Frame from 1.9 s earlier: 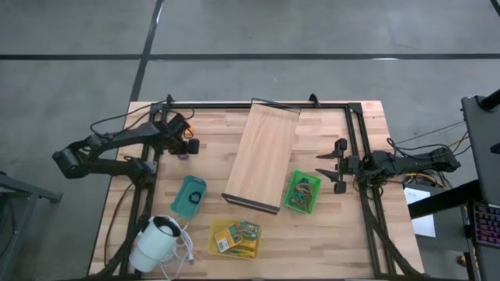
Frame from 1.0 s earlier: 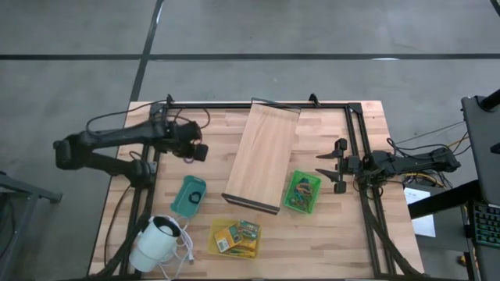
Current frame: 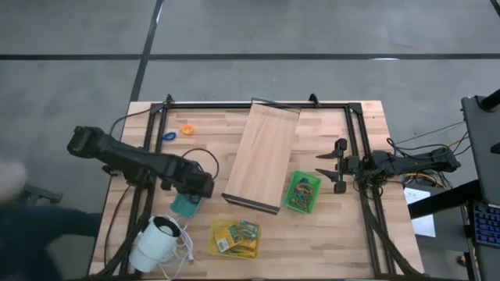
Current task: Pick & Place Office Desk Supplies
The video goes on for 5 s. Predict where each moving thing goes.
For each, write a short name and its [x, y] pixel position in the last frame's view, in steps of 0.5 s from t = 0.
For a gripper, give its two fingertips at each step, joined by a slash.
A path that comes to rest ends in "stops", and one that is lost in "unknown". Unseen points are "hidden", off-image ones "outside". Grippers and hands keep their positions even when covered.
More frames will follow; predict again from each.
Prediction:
robot's left gripper: [194, 191]/[195, 191] [198, 196]/[200, 196] [196, 195]/[202, 196] [185, 154]/[192, 154] [181, 133]/[186, 132] [182, 132]/[187, 130] [183, 133]/[188, 132] [181, 131]/[186, 129] [180, 130]/[185, 127] [180, 135]/[185, 133] [180, 140]/[184, 138]

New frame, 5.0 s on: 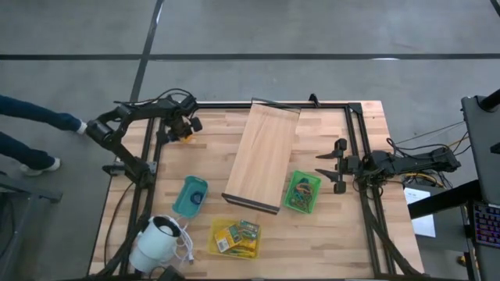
orange hair tie: [186, 137] [186, 137] [187, 137] [188, 135] hidden [198, 194] hidden hidden hidden hidden [196, 195]
robot's left gripper: [180, 140]/[184, 138] [180, 140]/[184, 139] [182, 140]/[183, 139] [183, 137]/[184, 137] [193, 145]/[193, 145] [194, 184]/[194, 185] [191, 191]/[192, 192] [192, 193]/[193, 194] [191, 193]/[196, 195] [188, 190]/[195, 193] [172, 155]/[179, 156]

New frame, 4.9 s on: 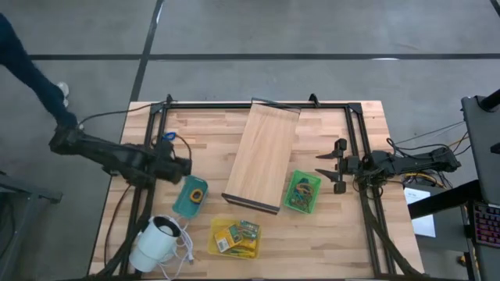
robot's left gripper: [176, 160]/[183, 162] [169, 136]/[176, 138] [172, 136]/[178, 138] [170, 134]/[175, 136] [171, 132]/[176, 134] [172, 135]/[177, 137] [173, 134]/[178, 136] [176, 135]/[176, 136] [173, 138]/[173, 138] [179, 134]/[180, 134] [181, 134]/[182, 134]

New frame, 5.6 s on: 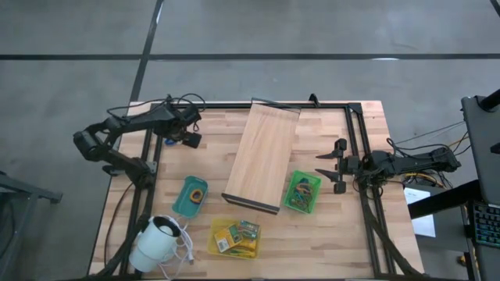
blue hair tie: [171, 140] hidden hidden hidden [171, 141] [171, 143] [172, 145] [175, 148] [177, 150] [184, 156] [189, 169]
robot's left gripper: [176, 136]/[184, 140] [170, 138]/[177, 140] [170, 143]/[176, 145] [171, 141]/[177, 143] [171, 141]/[177, 144] [172, 142]/[177, 144] [175, 145]/[180, 147] [179, 148]/[180, 148] [181, 150]/[182, 150] [185, 149]/[186, 149] [190, 170]/[191, 170]

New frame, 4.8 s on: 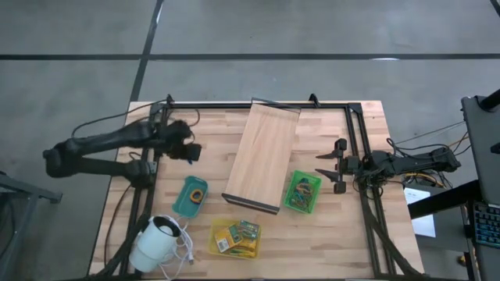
blue hair tie: [189, 159] [189, 184] [189, 205] stops
robot's left gripper: [189, 155]/[190, 156] [187, 193]/[188, 193] [187, 200]/[188, 200] [189, 202]/[192, 202] [187, 201]/[195, 201] [202, 166]/[208, 170] [222, 154]/[227, 161] [199, 158]/[204, 163] [177, 182]/[184, 184] [178, 192]/[185, 193] [181, 193]/[183, 193]

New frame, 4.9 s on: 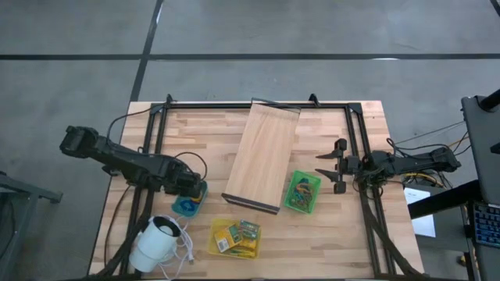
purple hair tie: [197, 198] hidden hidden hidden hidden hidden hidden hidden hidden [259, 132] [259, 132]
orange hair tie: [196, 195] hidden [197, 193] [199, 164] [213, 142] [229, 134] [248, 124] [252, 126] [255, 128] [259, 130] [259, 130]
blue hair tie: [187, 205] [190, 205] [189, 204] [192, 177] [204, 152] [220, 140] [238, 130] [244, 133] [250, 136] [255, 138] [256, 139]
teal plastic bin: [190, 197] [191, 195] [190, 194] [192, 165] [208, 139] [227, 128] [245, 118] [249, 121] [253, 124] [256, 126] [257, 127]
robot's left gripper: [180, 193]/[184, 193] [183, 193]/[183, 194] [181, 191]/[181, 191] [184, 158]/[184, 159] [203, 130]/[203, 130] [224, 122]/[224, 122] [243, 109]/[243, 109] [245, 114]/[246, 114] [245, 123]/[245, 123] [245, 126]/[247, 126] [241, 122]/[247, 123]

